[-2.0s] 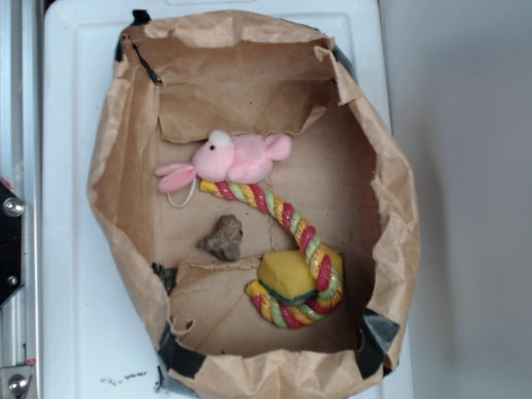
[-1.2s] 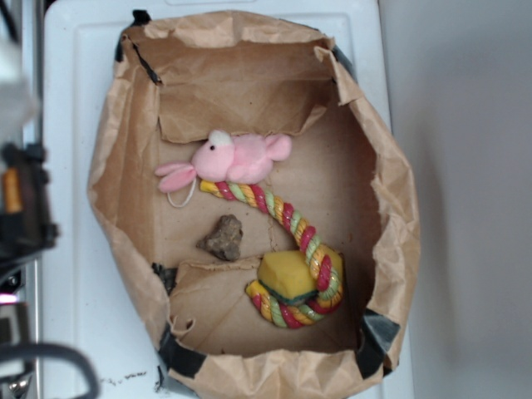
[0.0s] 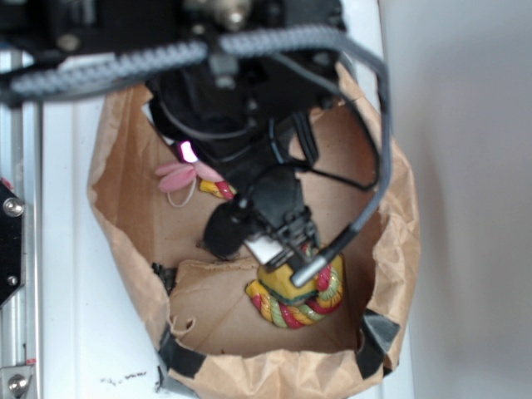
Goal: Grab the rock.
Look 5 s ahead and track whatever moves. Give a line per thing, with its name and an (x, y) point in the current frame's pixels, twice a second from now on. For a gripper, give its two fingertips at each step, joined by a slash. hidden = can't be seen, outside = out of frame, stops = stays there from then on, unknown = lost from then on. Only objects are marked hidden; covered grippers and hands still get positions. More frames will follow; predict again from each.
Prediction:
brown paper bag: (254, 206) (254, 206) (254, 208) (254, 212) (252, 218) (252, 217) (252, 217) (253, 210) stops
black robot gripper: (261, 244)/(160, 119) (264, 244)/(157, 122) (239, 236)/(148, 132) (202, 223)/(131, 137) (163, 236)/(93, 150) (153, 246)/(83, 158) (151, 248)/(81, 160) (198, 239)/(132, 157) (214, 244)/(150, 169) (212, 283)/(153, 212) (238, 288)/(178, 222)

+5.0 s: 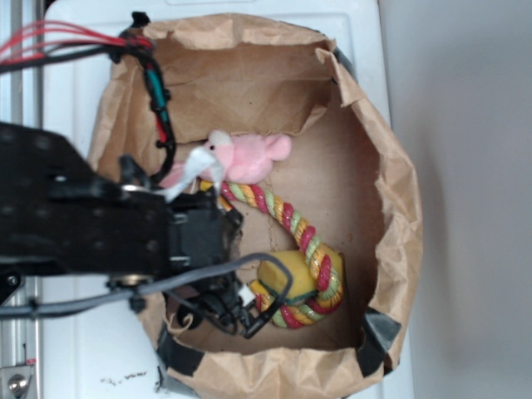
brown rock: (222, 239) hidden hidden hidden hidden (235, 232) (235, 232) hidden (235, 232) (235, 232) hidden
multicolored twisted rope: (287, 252) (296, 246) (306, 239) (309, 232) stops
yellow and green sponge: (298, 274) (318, 260) (337, 245) (332, 239) stops
black robot gripper: (238, 288)/(178, 222) (272, 278)/(211, 214) (306, 268)/(244, 205) (290, 262)/(233, 200) (261, 272)/(204, 204) (266, 249)/(216, 183) (273, 226)/(219, 158) (253, 255)/(199, 177) (268, 271)/(211, 193) (288, 268)/(233, 197) (278, 275)/(228, 209)

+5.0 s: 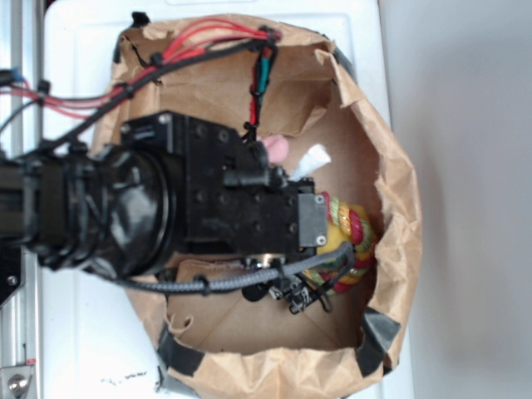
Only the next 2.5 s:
black robot gripper: (278, 275)/(228, 209) (262, 268)/(226, 216) (246, 262)/(224, 223) (232, 258)/(211, 217) (219, 246)/(205, 202) (239, 234)/(222, 184)

